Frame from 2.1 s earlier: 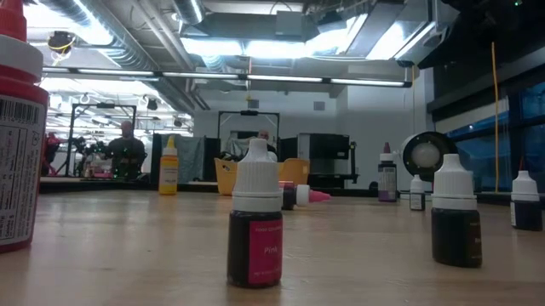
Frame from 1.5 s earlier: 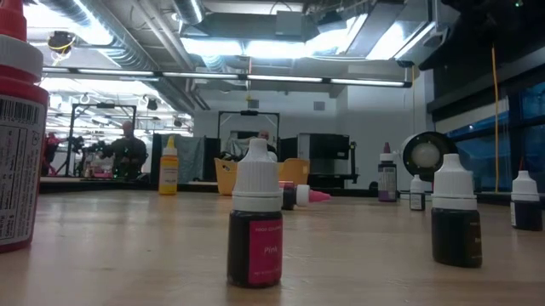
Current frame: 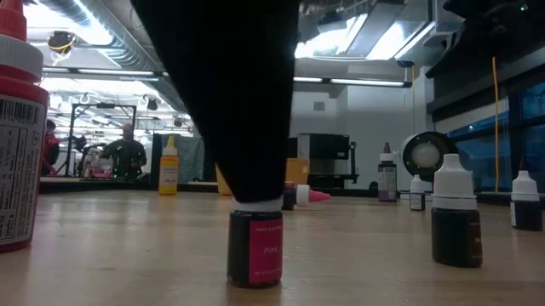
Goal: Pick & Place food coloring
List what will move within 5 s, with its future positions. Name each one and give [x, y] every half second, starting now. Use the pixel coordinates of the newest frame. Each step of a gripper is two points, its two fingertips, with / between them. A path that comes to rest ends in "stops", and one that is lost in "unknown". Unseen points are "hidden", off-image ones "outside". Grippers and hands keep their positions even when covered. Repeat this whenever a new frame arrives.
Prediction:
small pink-label food coloring bottle: [255, 215] [255, 215] [255, 215] hidden hidden hidden hidden [274, 119] [269, 155] [267, 169] hidden
robot's left gripper: [257, 183]/[262, 190] [260, 214]/[262, 237] [253, 223]/[254, 231] outside outside [258, 12]/[261, 9] [265, 62]/[268, 59] [272, 121]/[274, 120] [268, 155]/[270, 155] [265, 171]/[267, 171] [265, 175]/[267, 176]

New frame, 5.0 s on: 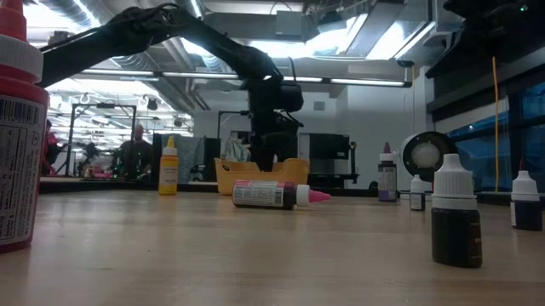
robot's left gripper: [265, 175]/[267, 176] [263, 184]/[265, 185] [262, 182]/[266, 183] [276, 136]/[281, 135] [300, 2]/outside outside outside outside [206, 0]/outside [202, 10]/outside [202, 10]/outside
robot's right gripper: [427, 78]/[426, 78] [427, 78]/[426, 78] [427, 78]/[426, 78] [427, 78]/[426, 78] [419, 65]/[418, 65] [410, 70]/[408, 71] [404, 47]/[402, 48] [401, 85]/[394, 91] [406, 140]/[396, 148] [414, 173]/[406, 175] [414, 196]/[405, 196]

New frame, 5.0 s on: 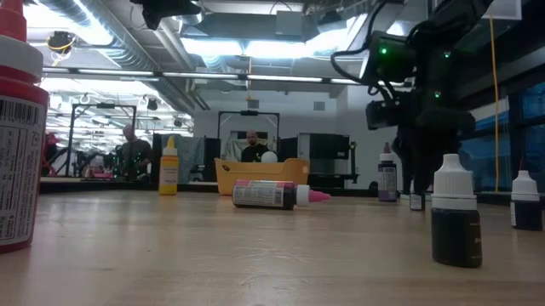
small white-label food coloring bottle: [417, 194] [417, 194] [411, 185] [377, 131] [338, 56] [331, 69] [286, 103] hidden hidden hidden hidden
robot's right gripper: [414, 196]/[405, 196] [415, 197]/[408, 197] [415, 197]/[413, 197] [368, 125]/[366, 127] [343, 49]/[343, 52] [331, 66]/[330, 69] [280, 97]/[280, 98] [260, 146]/[260, 146] [256, 164]/[256, 164] [257, 175]/[257, 175] [256, 178]/[256, 178]

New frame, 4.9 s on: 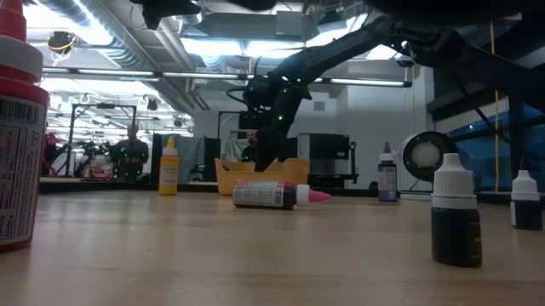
robot's right gripper: [256, 175]/[256, 175] [254, 179]/[254, 179] [254, 179]/[255, 179] [263, 163]/[263, 164] [290, 132]/[290, 135] [328, 77]/[327, 81] [434, 17]/[427, 26] [484, 39]/[476, 49] [529, 98]/[507, 123] outside/[513, 194] [533, 209]/[500, 210]

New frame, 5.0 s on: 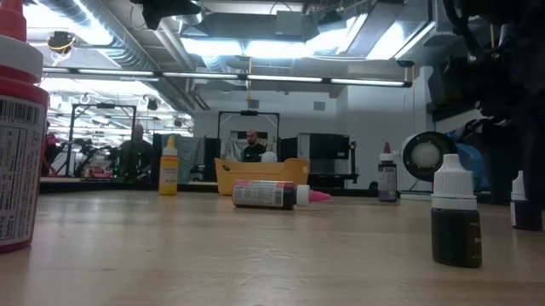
small dark blue food coloring bottle: [525, 202] [522, 198] [507, 178] [379, 76] [328, 70] [291, 107] [280, 137] [275, 166] hidden hidden hidden
robot's right gripper: [533, 209]/[500, 210] [530, 209]/[518, 210] [509, 187]/[499, 189] [381, 78]/[378, 83] [328, 65]/[328, 69] [290, 110]/[291, 111] [279, 147]/[280, 148] [274, 164]/[276, 165] [271, 174]/[273, 174] [270, 177]/[272, 178] [271, 181]/[273, 181]

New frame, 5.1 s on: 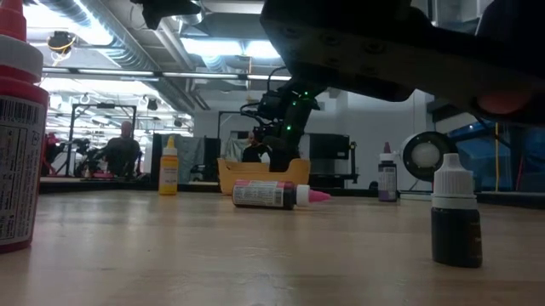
robot's right gripper: [271, 181]/[273, 181] [270, 178]/[273, 179] [280, 145]/[282, 145] [304, 91]/[303, 96] [376, 5]/[367, 14] outside outside outside/[419, 15] [511, 135]/[391, 145] [511, 236]/[404, 223] [494, 229]/[392, 218]

